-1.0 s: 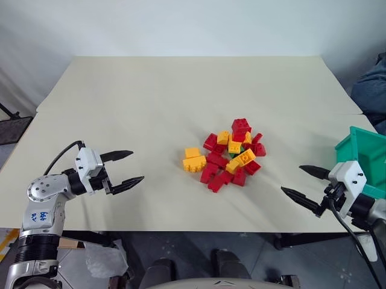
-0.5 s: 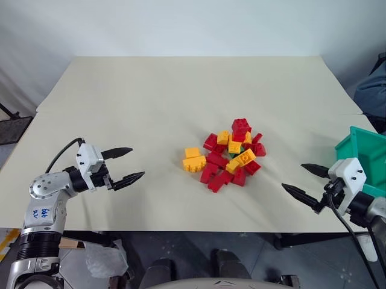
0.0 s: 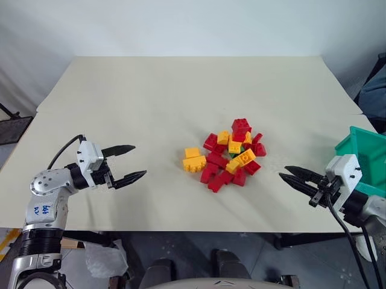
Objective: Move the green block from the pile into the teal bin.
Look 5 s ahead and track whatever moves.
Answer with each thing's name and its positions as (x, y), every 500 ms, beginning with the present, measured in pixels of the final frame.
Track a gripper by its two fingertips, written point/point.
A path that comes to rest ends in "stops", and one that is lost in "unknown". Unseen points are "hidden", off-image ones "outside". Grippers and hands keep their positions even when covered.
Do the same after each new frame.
green block: (236, 151) (236, 151) (236, 150) (235, 149) (236, 148) (236, 148) (237, 148) (239, 150) (239, 148) (246, 135) (362, 116)
small yellow block: (223, 138) (223, 138) (224, 136) (219, 130) (210, 122) (210, 122) (211, 122) (213, 122) (212, 122) (214, 122) (217, 122)
small red block: (239, 137) (239, 137) (239, 134) (233, 128) (224, 126) (224, 126) (225, 126) (228, 126) (227, 126) (229, 126) (231, 126)
square red block: (240, 125) (240, 125) (242, 123) (249, 120) (263, 119) (269, 117) (270, 117) (272, 118) (271, 117) (273, 118) (275, 119)
square yellow block: (235, 146) (235, 146) (236, 141) (237, 135) (238, 134) (239, 134) (240, 134) (242, 135) (241, 134) (243, 134) (245, 135)
yellow block: (247, 138) (247, 138) (249, 138) (252, 137) (257, 137) (260, 138) (261, 138) (263, 138) (262, 138) (264, 138) (267, 139)
long yellow block: (245, 158) (245, 158) (245, 158) (246, 158) (248, 158) (249, 159) (250, 159) (252, 161) (252, 162) (255, 163) (257, 163)
red block: (252, 167) (252, 167) (252, 168) (253, 168) (254, 168) (254, 168) (255, 168) (258, 170) (260, 172) (262, 172) (264, 173)
left gripper: (136, 147)/(147, 171) (140, 144)/(151, 172) (144, 148)/(153, 176) (146, 147)/(155, 175) (148, 147)/(157, 176) (149, 147)/(158, 176) (149, 147)/(157, 176) (148, 148)/(157, 176) (147, 148)/(157, 176) (149, 149)/(157, 178) (157, 147)/(165, 176)
right gripper: (284, 167)/(279, 173) (236, 157)/(236, 159) (220, 145)/(220, 147) (228, 135)/(228, 137) (240, 135)/(238, 140) (239, 138)/(229, 155) (236, 141)/(227, 156) (235, 143)/(228, 156) (238, 142)/(233, 155) (247, 128)/(239, 141) (364, 108)/(350, 123)

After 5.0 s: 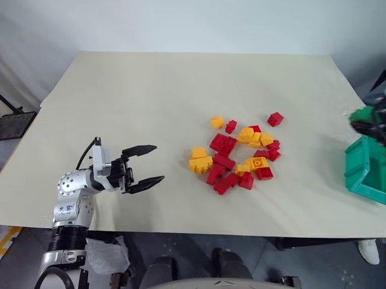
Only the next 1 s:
left gripper: (157, 147)/(165, 176) (166, 141)/(172, 171) (182, 136)/(185, 167)
right gripper: (364, 108)/(350, 123) (385, 144)/(379, 152) outside

